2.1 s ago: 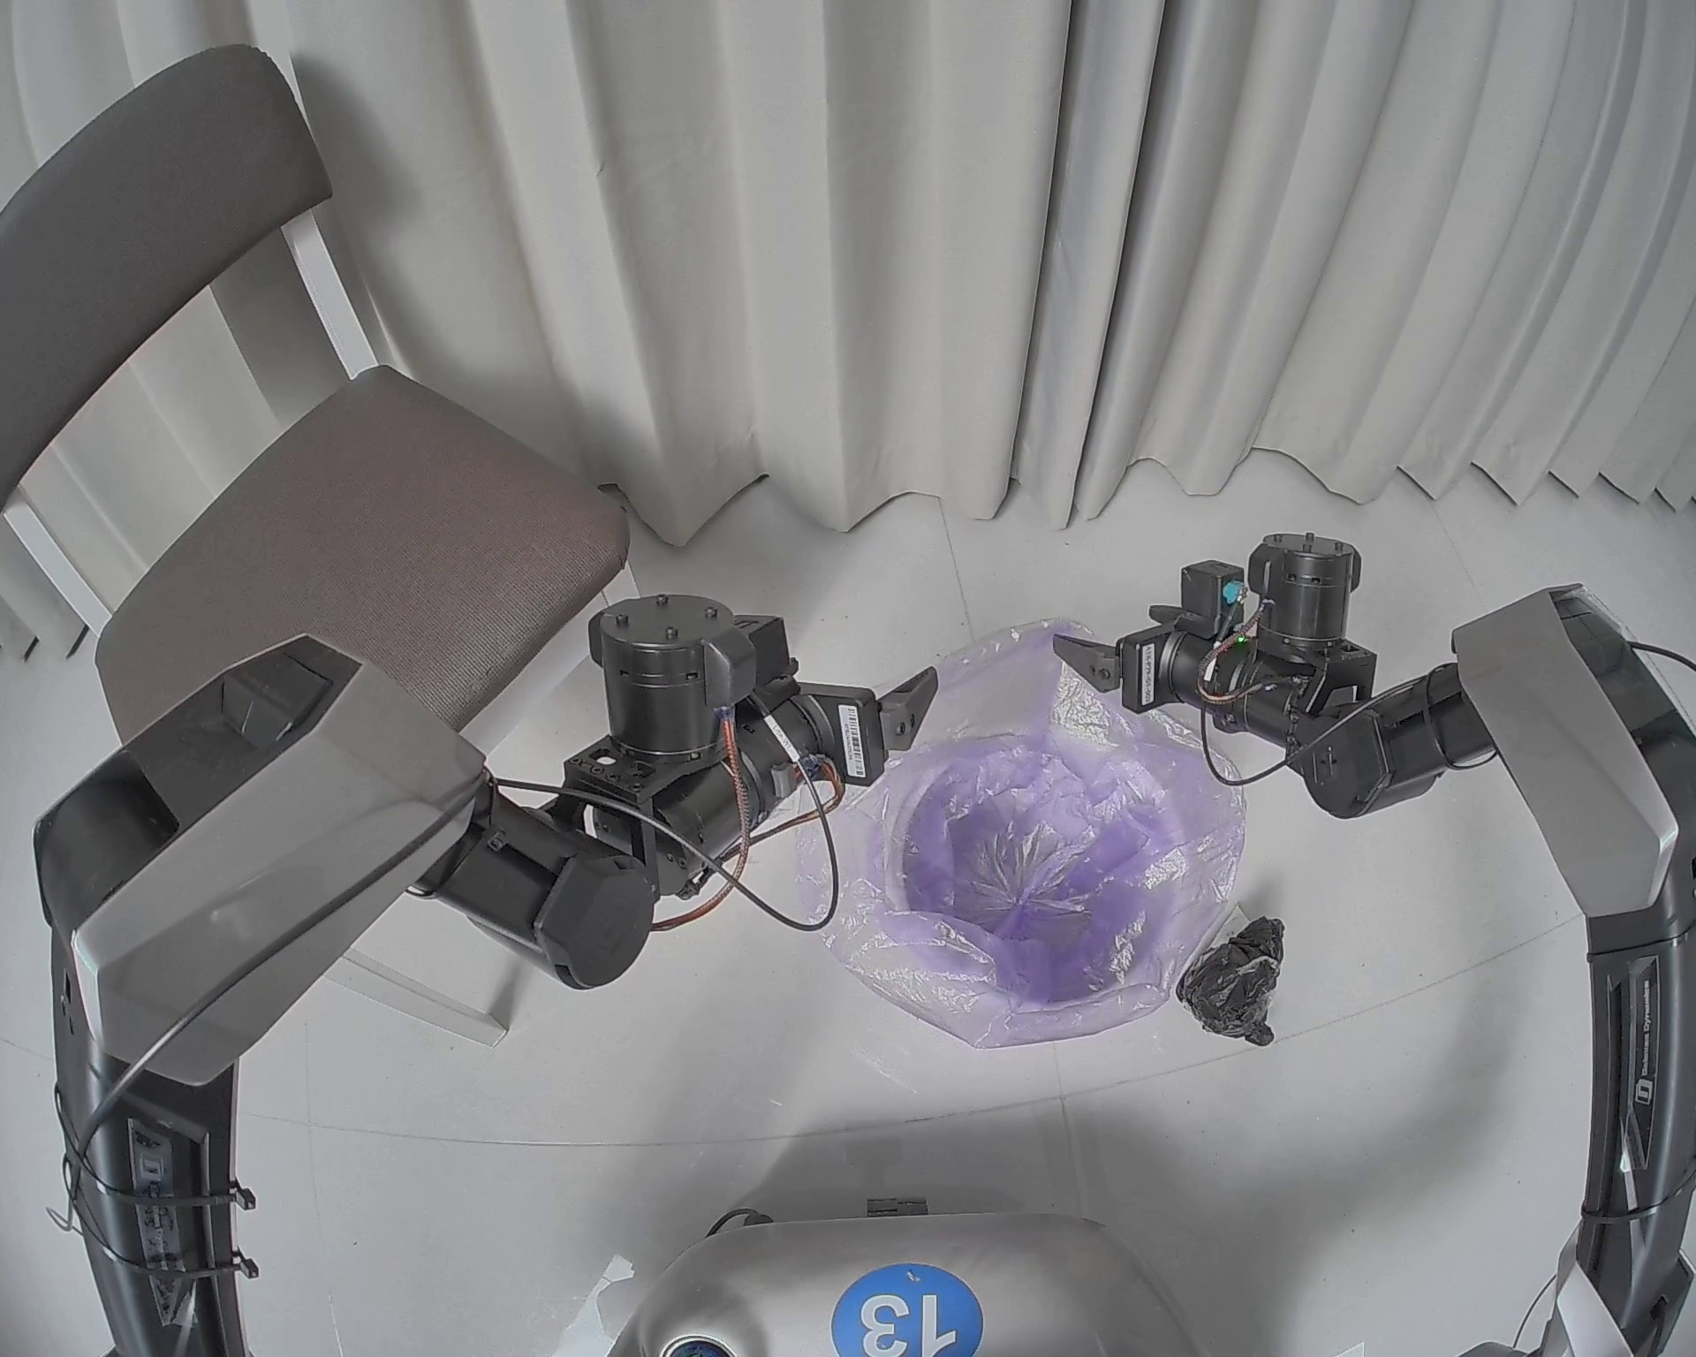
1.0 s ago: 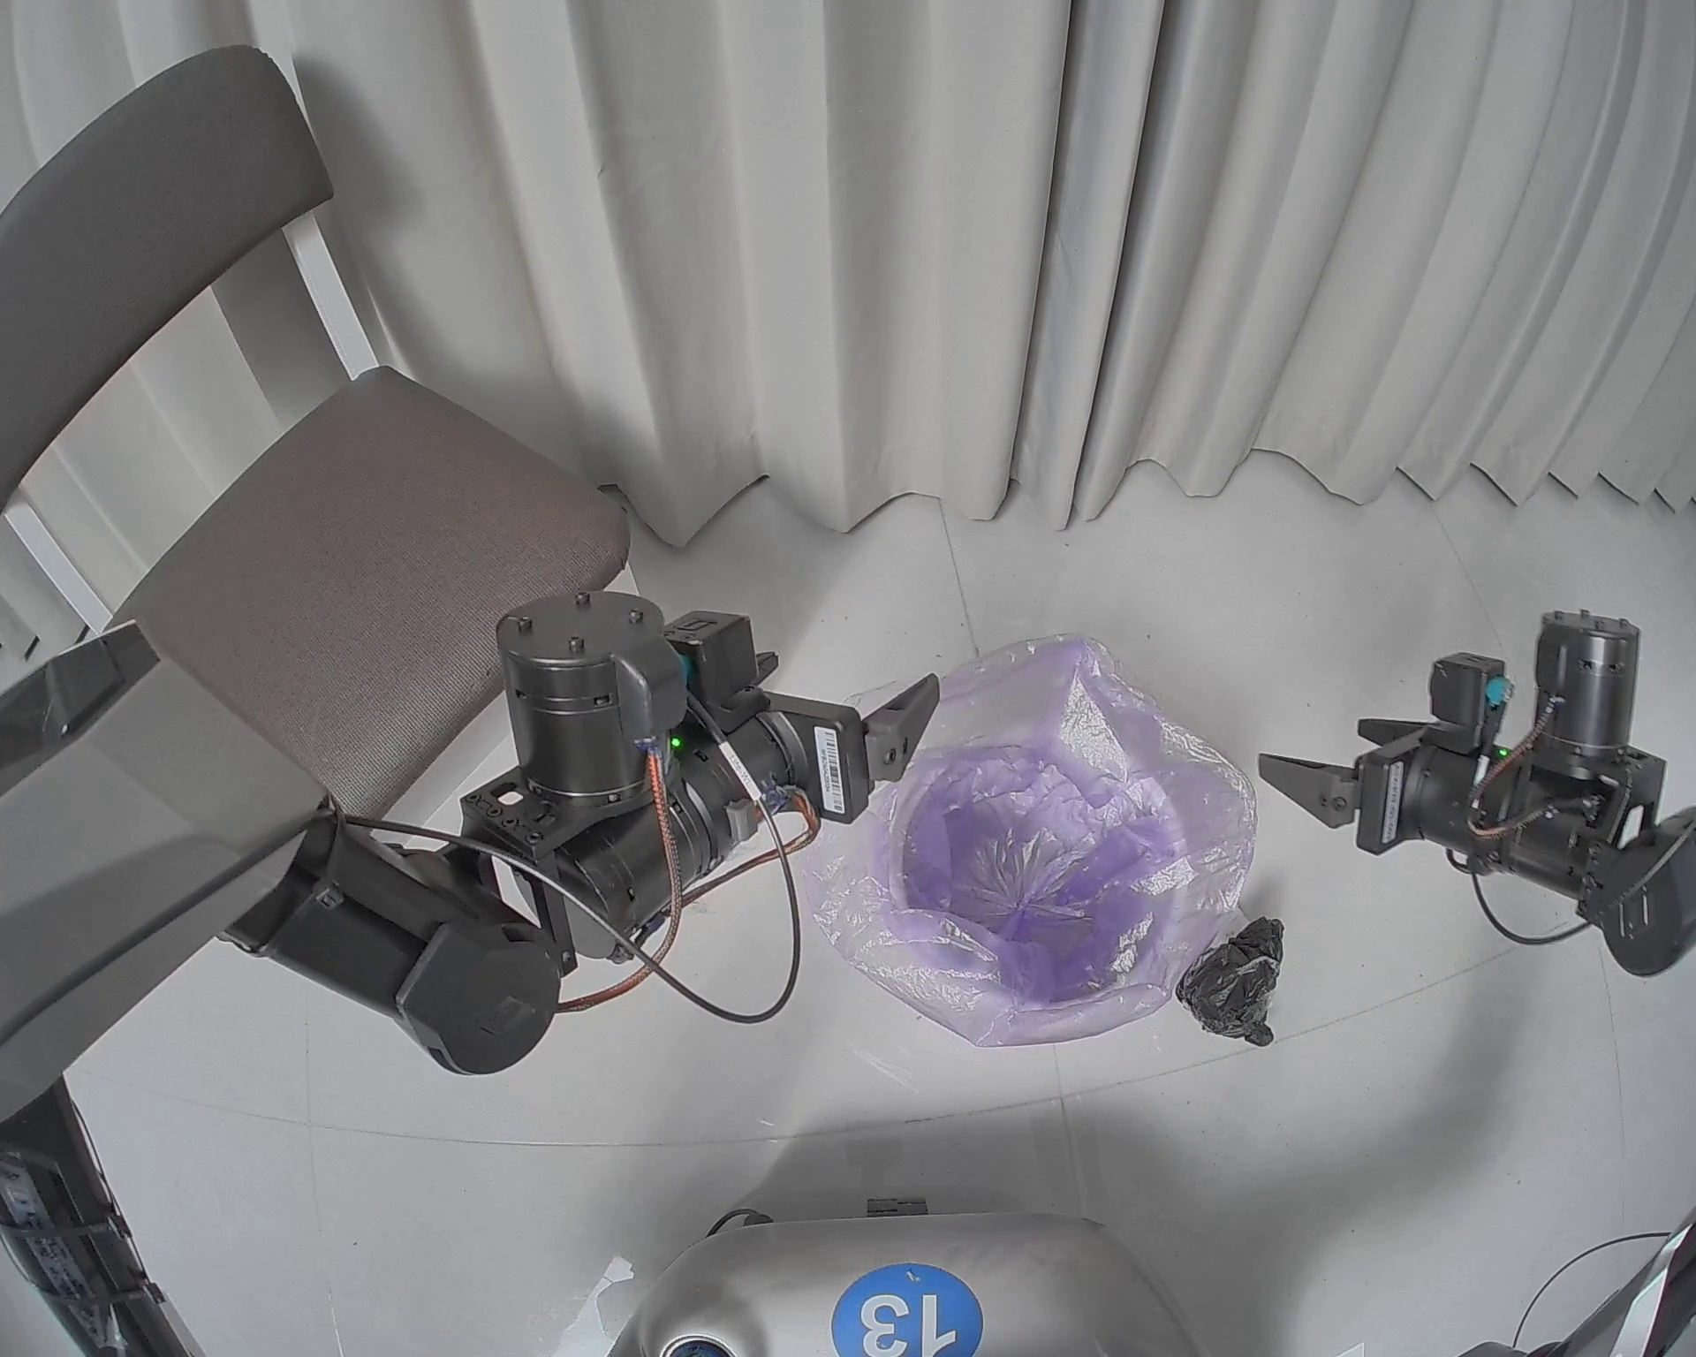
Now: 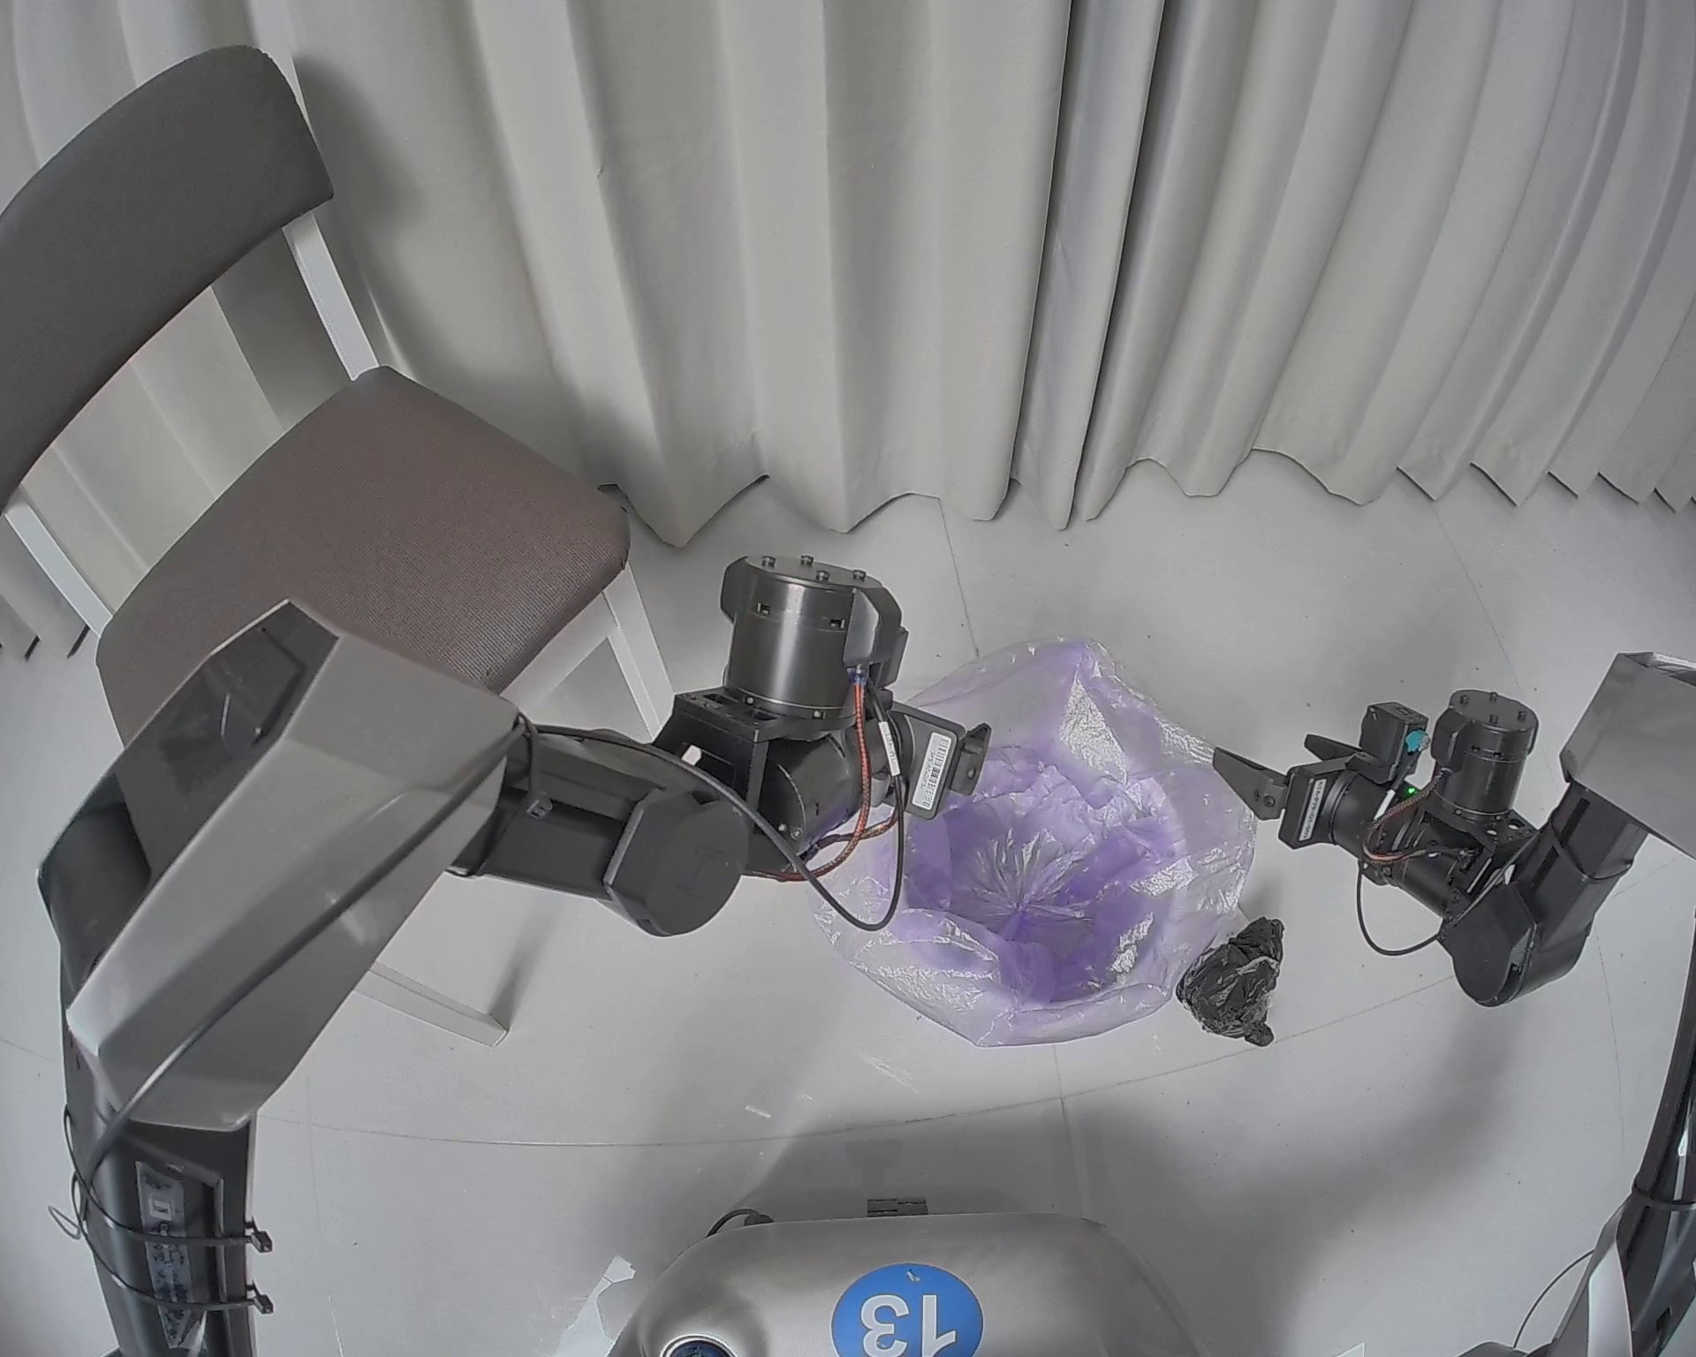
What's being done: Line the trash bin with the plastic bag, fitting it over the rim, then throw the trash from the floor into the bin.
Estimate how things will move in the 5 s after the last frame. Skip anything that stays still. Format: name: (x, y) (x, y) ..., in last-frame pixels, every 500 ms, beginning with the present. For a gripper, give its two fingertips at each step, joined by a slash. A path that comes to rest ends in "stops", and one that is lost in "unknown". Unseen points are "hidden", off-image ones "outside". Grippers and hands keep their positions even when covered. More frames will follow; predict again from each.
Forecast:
purple plastic bag: (1036, 848) (1033, 847) (1031, 845) (1029, 855) (1014, 873) (1012, 879) (1010, 888) stops
robot's left gripper: (845, 694)/(980, 748) (836, 715)/(966, 754) (826, 703)/(954, 725) (829, 724)/(952, 743) (788, 771)/(904, 791) (809, 756)/(929, 769) (784, 736)/(904, 748) (762, 781)/(875, 793) (731, 753)/(846, 757) (642, 742)/(772, 739) (377, 638)/(515, 632)
robot's right gripper: (1216, 760)/(1303, 751) (1181, 752)/(1267, 744) (1185, 747)/(1269, 741) (1183, 747)/(1264, 743) (1165, 798)/(1244, 793) (1163, 813)/(1242, 807) (1167, 808)/(1246, 802) (1167, 815)/(1247, 808) (1175, 798)/(1255, 790) (1072, 814)/(1162, 783) (975, 906)/(1063, 837)

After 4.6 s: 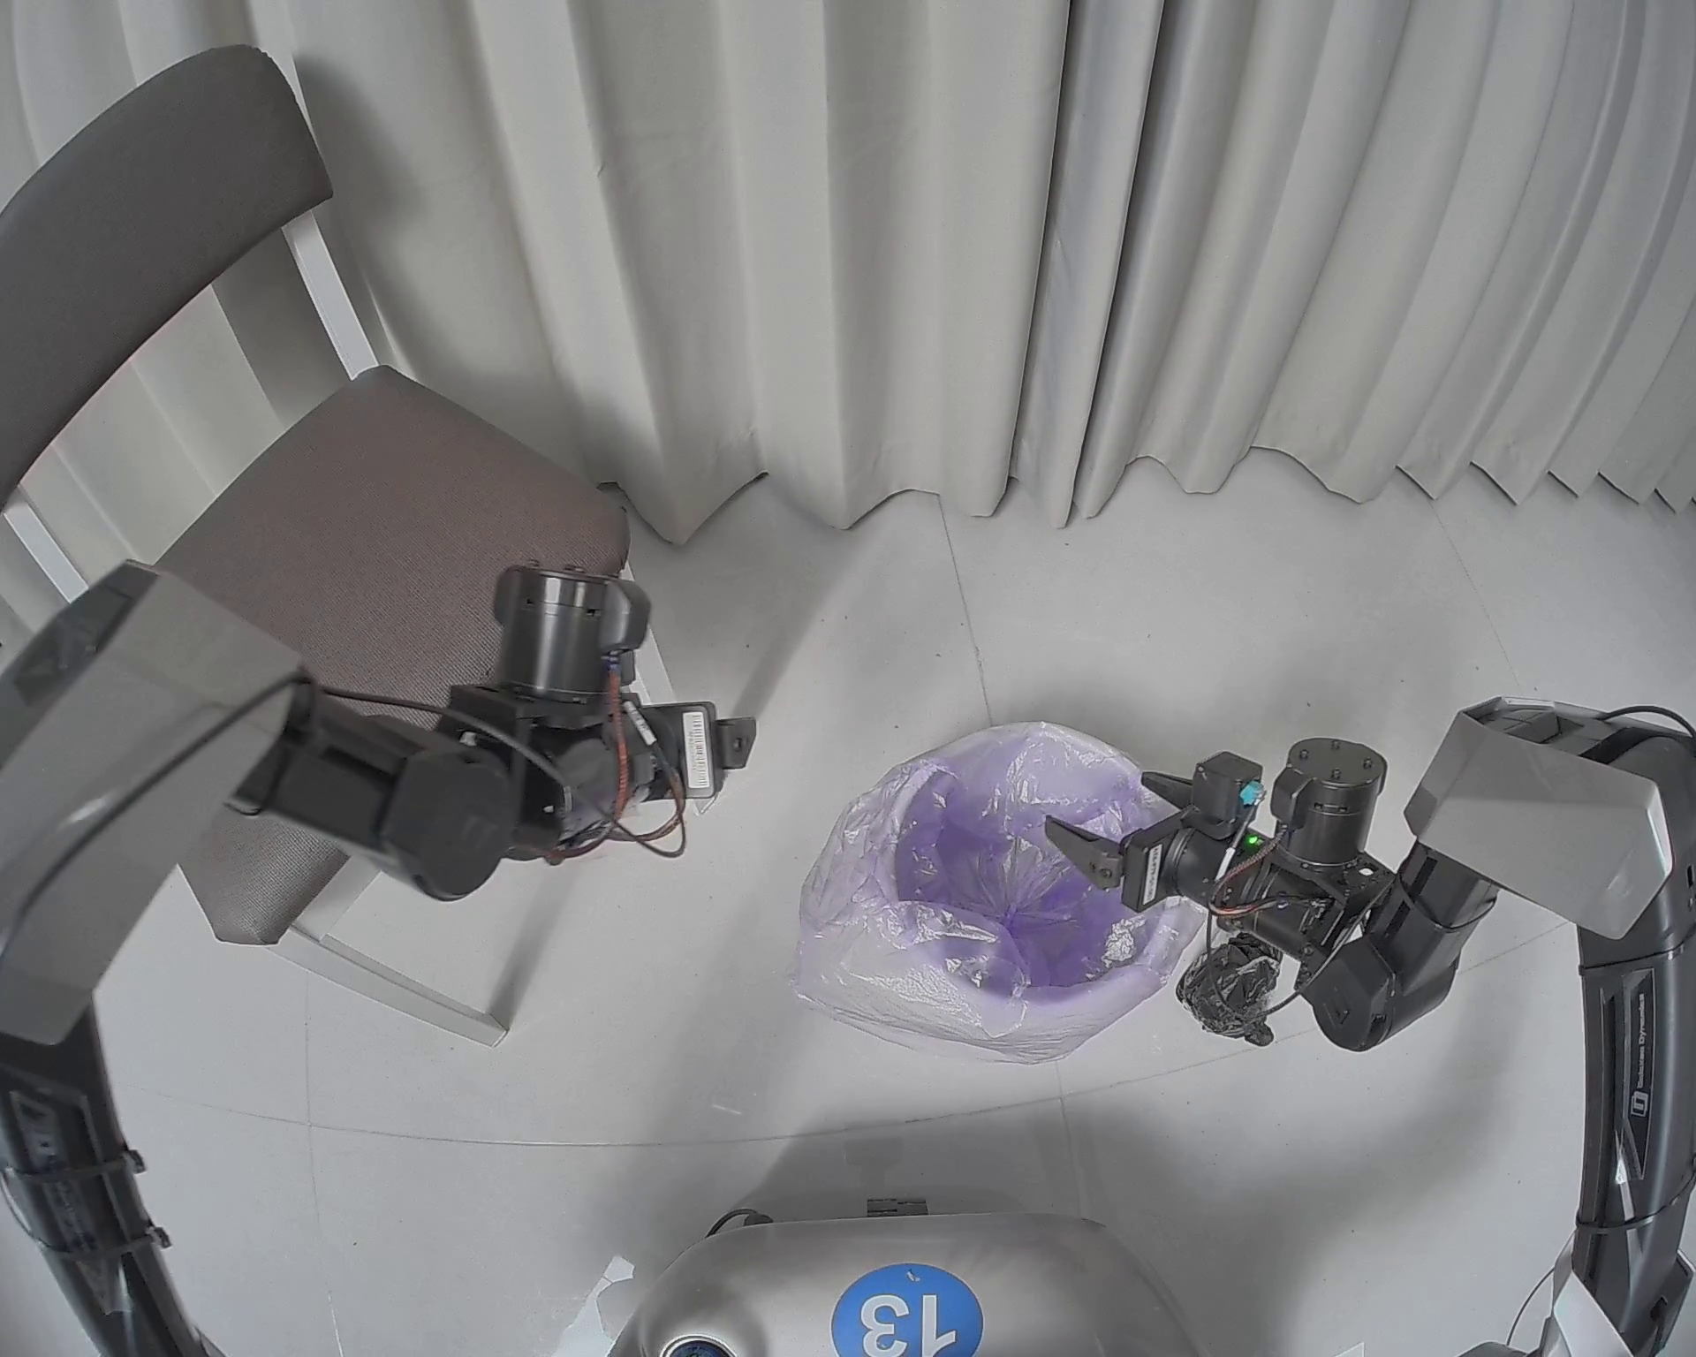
robot's left gripper: (615, 745)/(749, 742) (314, 616)/(450, 607) (240, 605)/(373, 593) (229, 608)/(363, 599) (232, 607)/(366, 599) (309, 577)/(456, 580) (449, 645)/(606, 667) (534, 705)/(693, 738) (553, 679)/(714, 710) (567, 687)/(727, 722) (598, 706)/(755, 743)
robot's right gripper: (1049, 828)/(1141, 790) (958, 924)/(1044, 850) (915, 983)/(997, 901) (910, 1015)/(988, 936) (913, 1031)/(991, 951) (1010, 938)/(1105, 876) (1284, 868)/(1361, 868) (1317, 895)/(1388, 905) (1292, 921)/(1361, 931) (1266, 947)/(1336, 960) (1280, 931)/(1355, 949)

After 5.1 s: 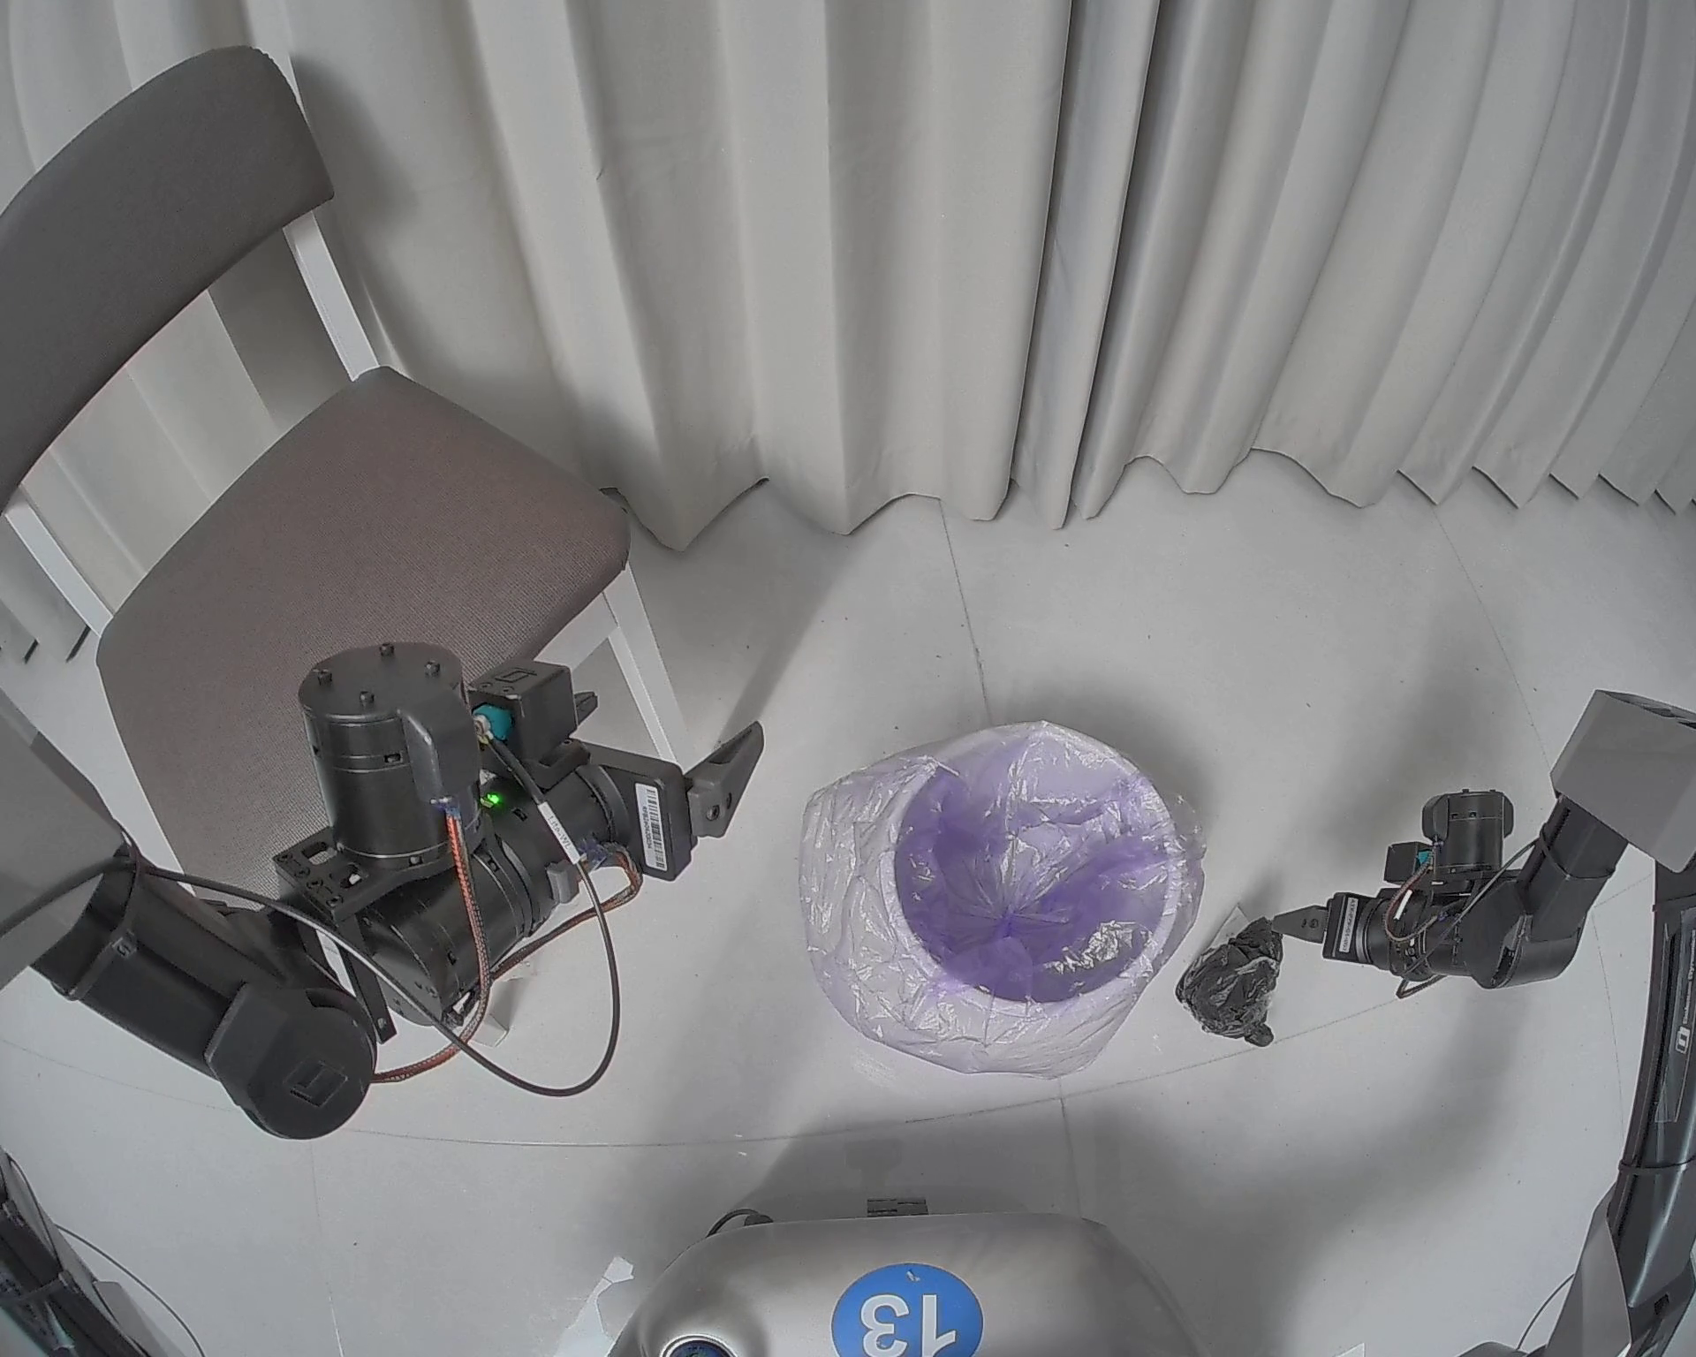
robot's left gripper: (600, 713)/(756, 750) (608, 736)/(760, 774) (611, 755)/(761, 793) (614, 764)/(761, 801) (622, 774)/(766, 809) (650, 784)/(792, 820) (707, 848)/(840, 887) (724, 858)/(837, 890) (743, 807)/(848, 843) (743, 851)/(832, 906) (732, 810)/(831, 845)
robot's right gripper: (1280, 929)/(1356, 945) (1269, 922)/(1345, 936) (1205, 893)/(1285, 899) (1174, 885)/(1254, 890) (1136, 894)/(1217, 893) (1195, 834)/(1277, 833) (1313, 802)/(1397, 797) (1417, 830)/(1500, 823) (1377, 826)/(1465, 812) (1315, 859)/(1409, 843) (1298, 875)/(1391, 862)

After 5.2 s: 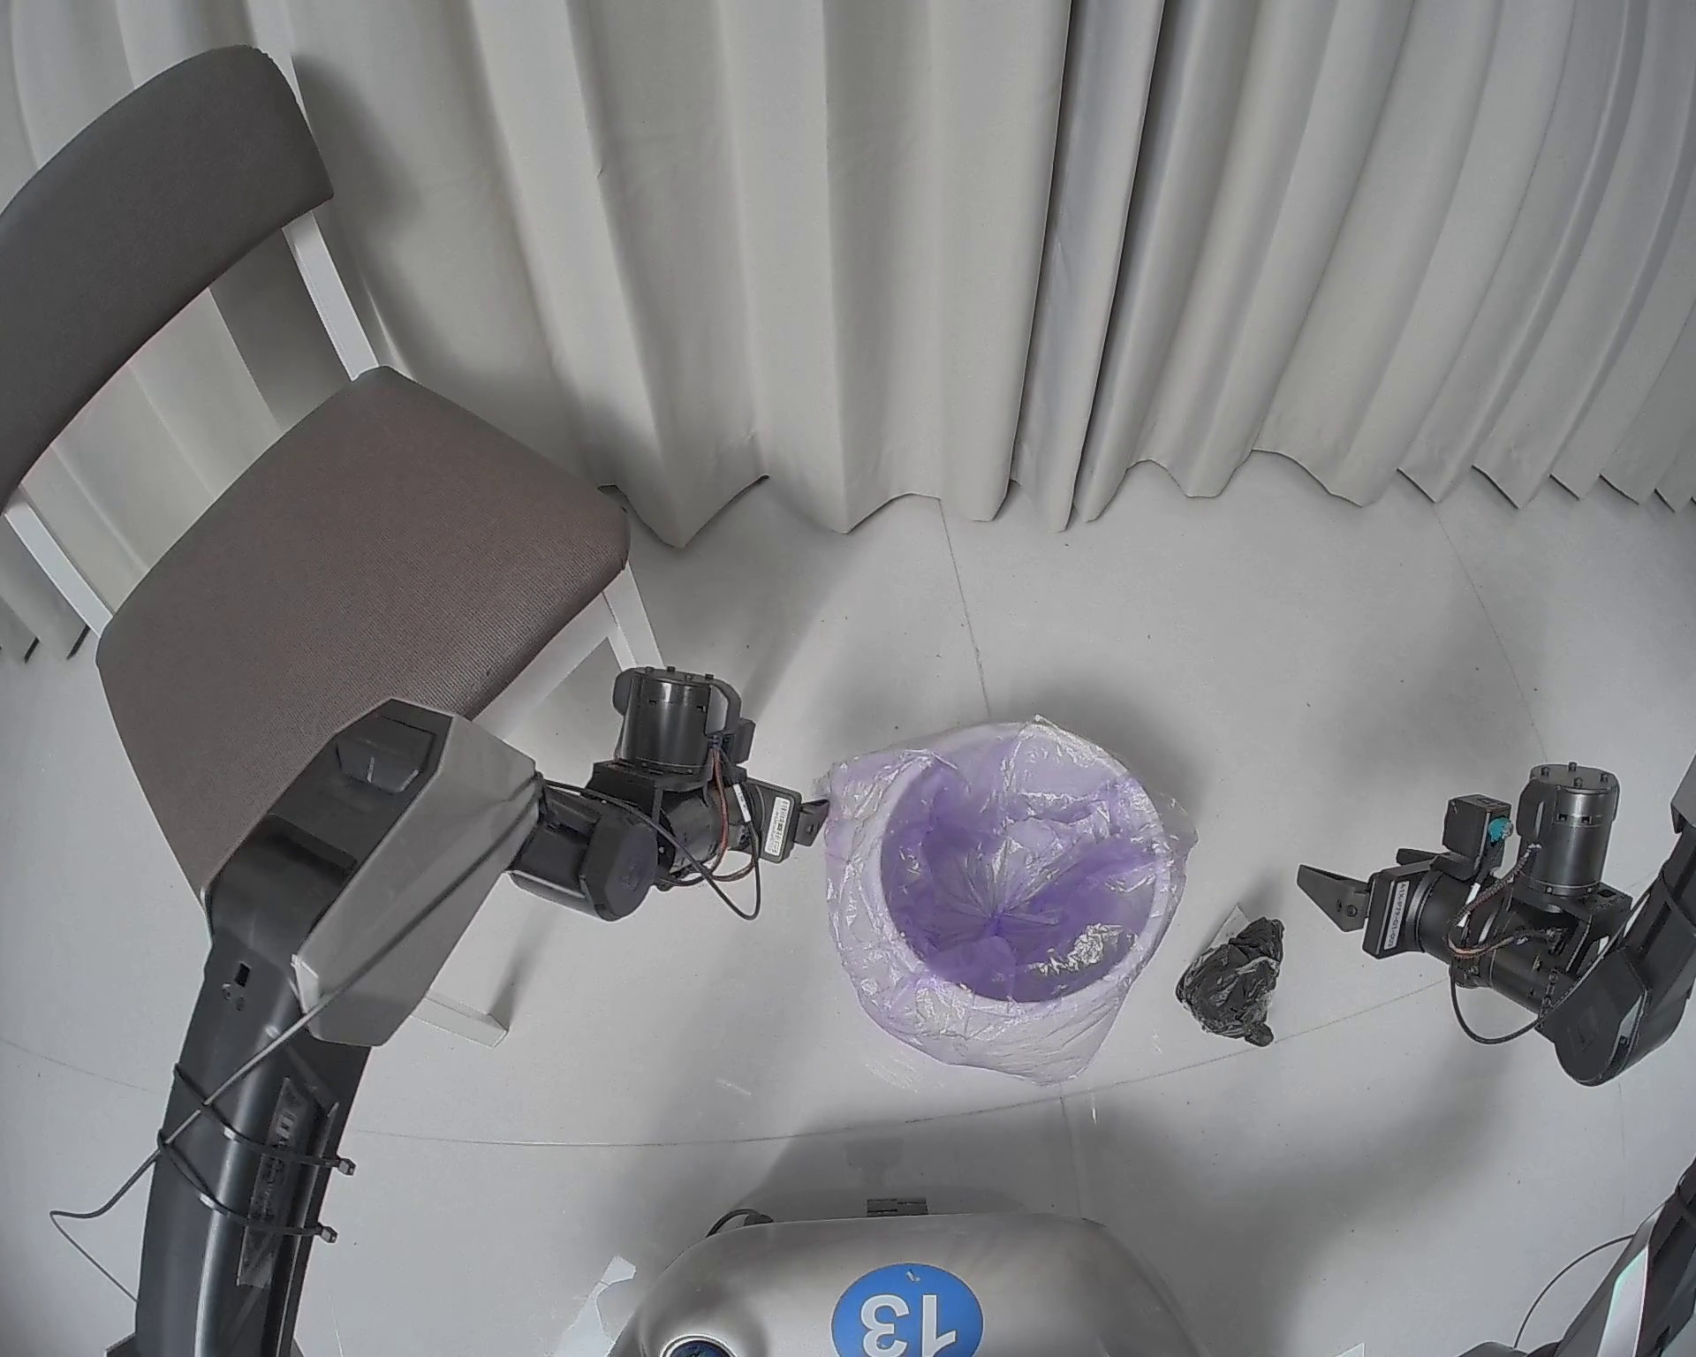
crumpled black trash: (1232, 981) (1232, 981) (1232, 981) (1232, 981) (1232, 981) (1232, 978) (1246, 898) (1263, 798) (1212, 728) (1131, 712) (1101, 725)
robot's left gripper: (720, 781)/(824, 816) (644, 732)/(765, 771) (591, 697)/(725, 734) (591, 717)/(727, 754) (599, 726)/(737, 763) (596, 724)/(735, 762) (598, 722)/(738, 758) (573, 682)/(715, 707) (475, 590)/(629, 600) (369, 550)/(526, 542) (268, 510)/(418, 486)
robot's right gripper: (1302, 878)/(1396, 865) (1289, 887)/(1382, 874) (1240, 1001)/(1328, 983) (1216, 994)/(1303, 988) (1205, 996)/(1291, 990) (1258, 978)/(1263, 978) (1288, 903)/(1292, 903) (1310, 766)/(1315, 765) (1268, 647)/(1274, 645) (1182, 637)/(1188, 635) (1161, 657)/(1168, 655)

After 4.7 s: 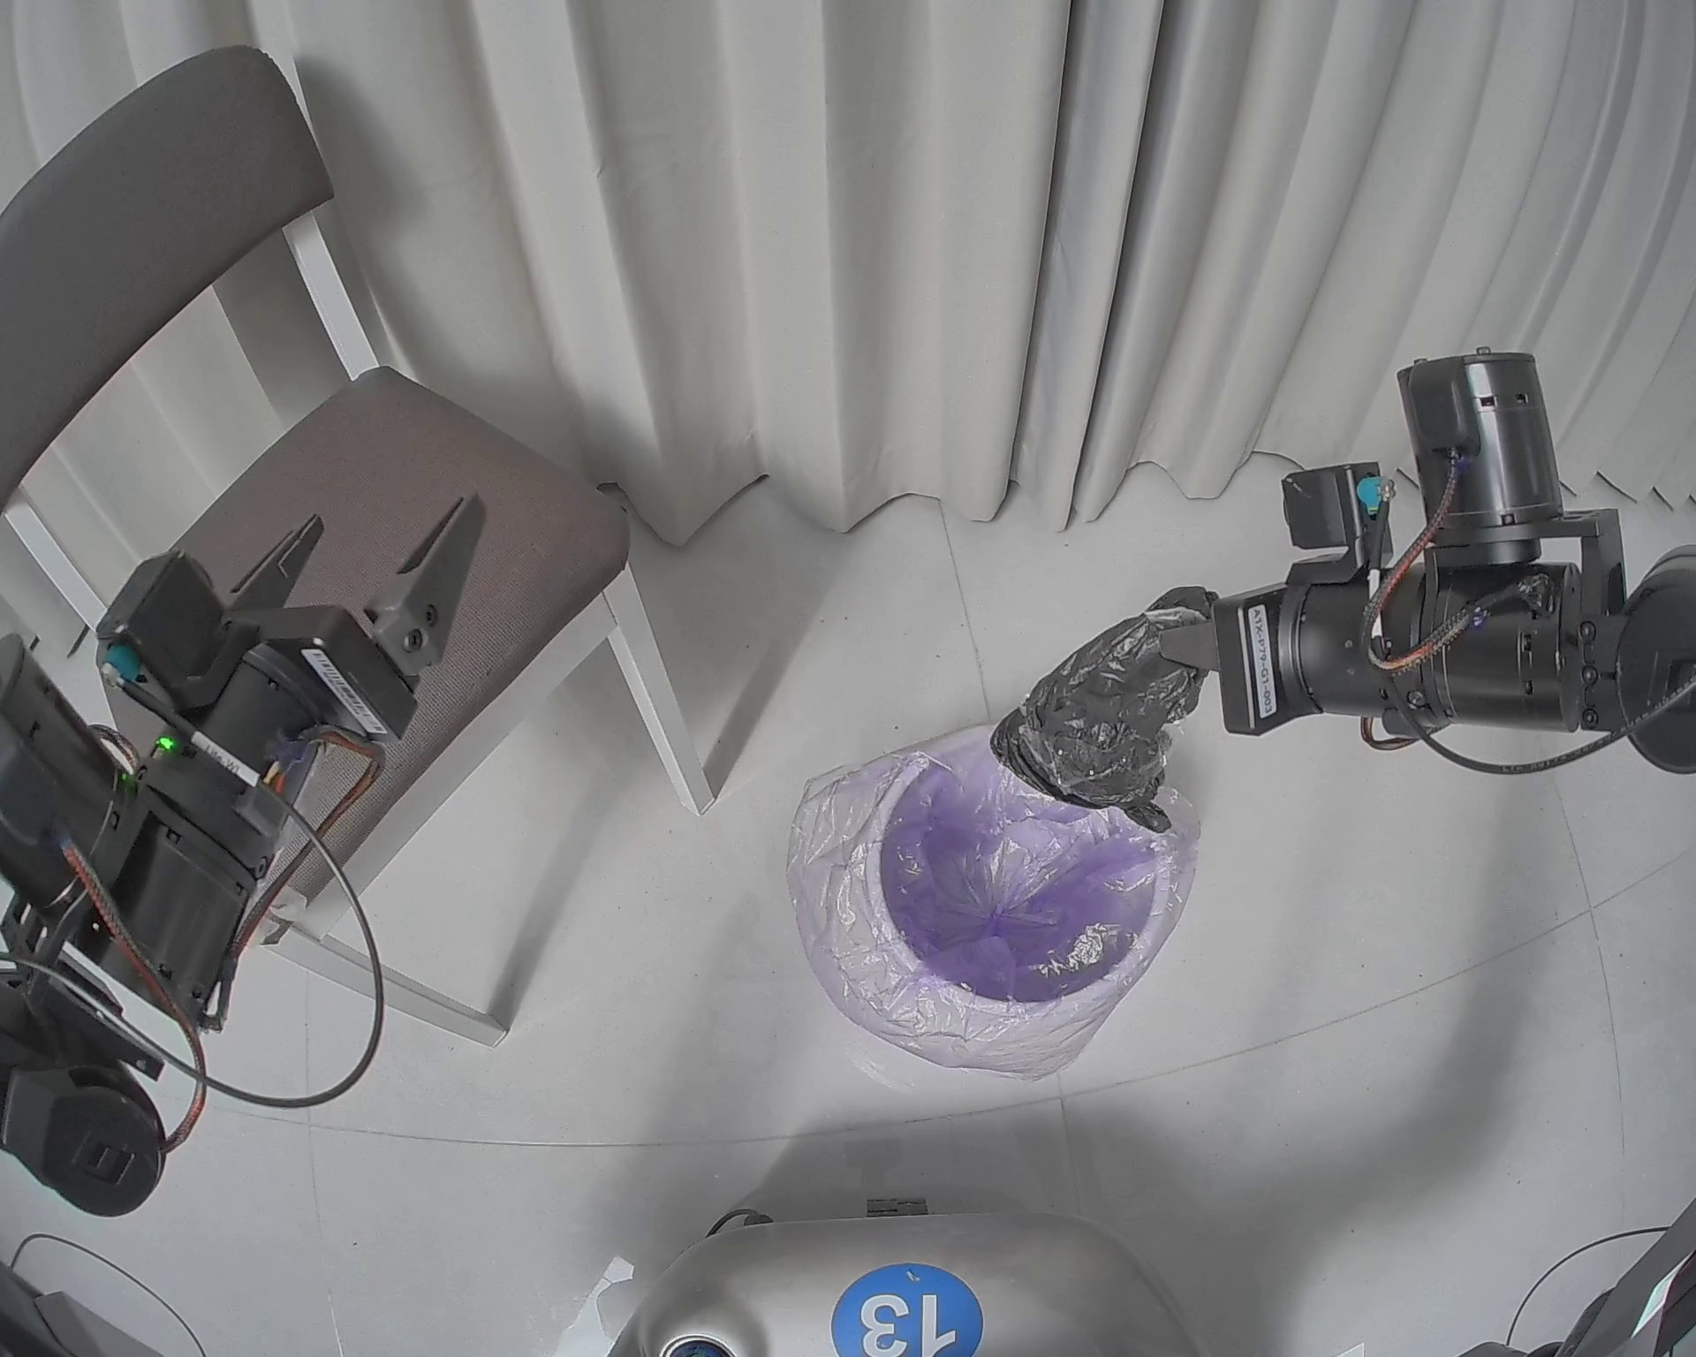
crumpled black trash: (1102, 716) (1100, 731) (1050, 794) (1027, 871) (1013, 892) (986, 936) stops
robot's left gripper: (326, 532)/(481, 516) (254, 509)/(404, 487) (220, 522)/(370, 511) (213, 517)/(362, 503) (221, 545)/(371, 538) (239, 557)/(392, 557) (190, 487)/(336, 460) outside/(40, 517) outside outside (78, 1121)/(194, 1210)
robot's right gripper: (1165, 652)/(1172, 650) (1157, 656)/(1164, 654) (1084, 721)/(1090, 719) (1043, 851)/(1050, 849) (1027, 874)/(1036, 871) (994, 846)/(1104, 810) (1230, 550)/(1350, 549) (1683, 433)/outside outside outside (1686, 1083)/outside

